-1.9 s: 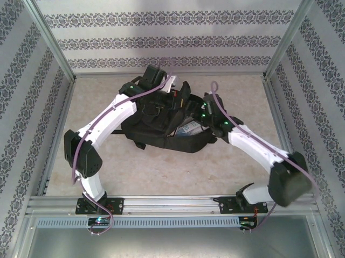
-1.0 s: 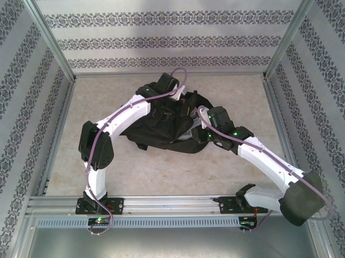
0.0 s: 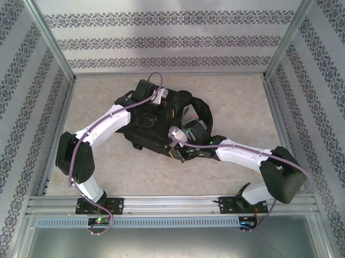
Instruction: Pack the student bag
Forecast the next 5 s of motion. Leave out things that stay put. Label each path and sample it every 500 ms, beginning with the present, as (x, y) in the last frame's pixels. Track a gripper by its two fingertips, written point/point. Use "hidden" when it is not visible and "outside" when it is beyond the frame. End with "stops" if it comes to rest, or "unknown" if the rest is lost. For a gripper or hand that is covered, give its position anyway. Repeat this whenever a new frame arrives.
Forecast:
robot's left gripper: (173, 115)/(173, 115) (177, 117)/(178, 116) (164, 113)/(174, 109) (128, 122)/(139, 117) (125, 127)/(136, 122) (126, 126)/(136, 122) (130, 136)/(139, 129) (134, 136)/(143, 129) stops
robot's right gripper: (170, 153)/(170, 153) (172, 143)/(175, 140) (179, 143)/(185, 136) (161, 157)/(162, 145) (157, 149)/(157, 143) (160, 146)/(160, 146) (172, 141)/(173, 140) (177, 141)/(184, 136) (173, 136)/(182, 134) (170, 149)/(177, 146) (166, 150)/(173, 147)

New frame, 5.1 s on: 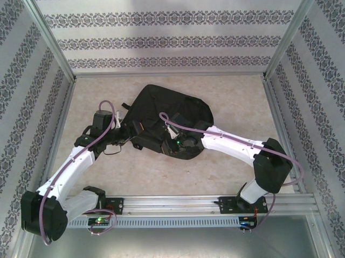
black backpack: (169, 121) (169, 121) (169, 121) (169, 121) (169, 121) (168, 122) (166, 122) (163, 123) (161, 127) (155, 128) (154, 129)
robot's left gripper: (133, 135)/(143, 129) (134, 137)/(143, 131) (137, 145)/(146, 137) (139, 137)/(147, 131) (140, 132)/(141, 131) (139, 131)/(140, 131) (135, 131)/(135, 131) (133, 129)/(134, 129) (124, 126)/(134, 118) (127, 152)/(134, 145) (130, 154)/(133, 150)
robot's right gripper: (166, 150)/(173, 148) (167, 147)/(168, 147) (166, 146)/(166, 146) (166, 148)/(166, 148) (167, 148)/(167, 148) (173, 150)/(173, 150) (186, 151)/(186, 151) (191, 152)/(192, 152) (160, 161)/(161, 161) (142, 162)/(143, 162) (142, 162)/(143, 162)

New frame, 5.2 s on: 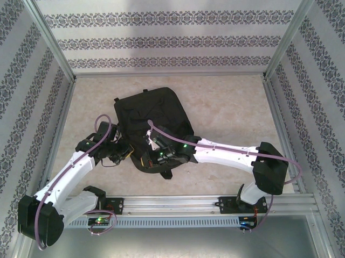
black backpack: (154, 129) (153, 129) (153, 130) (152, 129) (150, 129) (145, 130) (144, 130) stops
robot's left gripper: (131, 152)/(132, 151) (130, 151)/(130, 151) (127, 150)/(128, 150) (126, 150)/(126, 150) (121, 142)/(123, 142) (111, 131)/(119, 125) (108, 152)/(114, 147) (111, 157)/(115, 153) (112, 154)/(112, 154) (110, 153)/(110, 153) (108, 153)/(109, 153)
robot's right gripper: (143, 163)/(143, 163) (152, 165)/(152, 165) (164, 160)/(165, 160) (172, 160)/(173, 159) (156, 162)/(156, 162) (124, 158)/(125, 158) (122, 155)/(122, 155) (122, 155)/(122, 155) (125, 159)/(125, 159) (137, 161)/(137, 161) (158, 155)/(158, 155)

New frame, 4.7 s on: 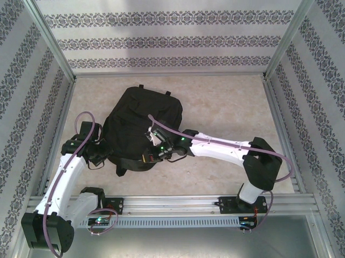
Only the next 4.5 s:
black backpack: (142, 128) (143, 127) (147, 124) (161, 120) stops
robot's left gripper: (109, 153)/(109, 153) (109, 153)/(109, 153) (120, 151)/(120, 151) (146, 150)/(146, 150) (136, 142)/(155, 140) (115, 120)/(136, 125) (98, 129)/(117, 128) (102, 120)/(120, 120) stops
robot's right gripper: (145, 160)/(146, 160) (168, 148)/(168, 148) (179, 137)/(179, 138) (200, 126)/(208, 130) (212, 118)/(231, 121) (209, 126)/(229, 120) (232, 130)/(252, 131) (222, 112)/(240, 112) (223, 115)/(241, 115) (223, 115)/(242, 115)

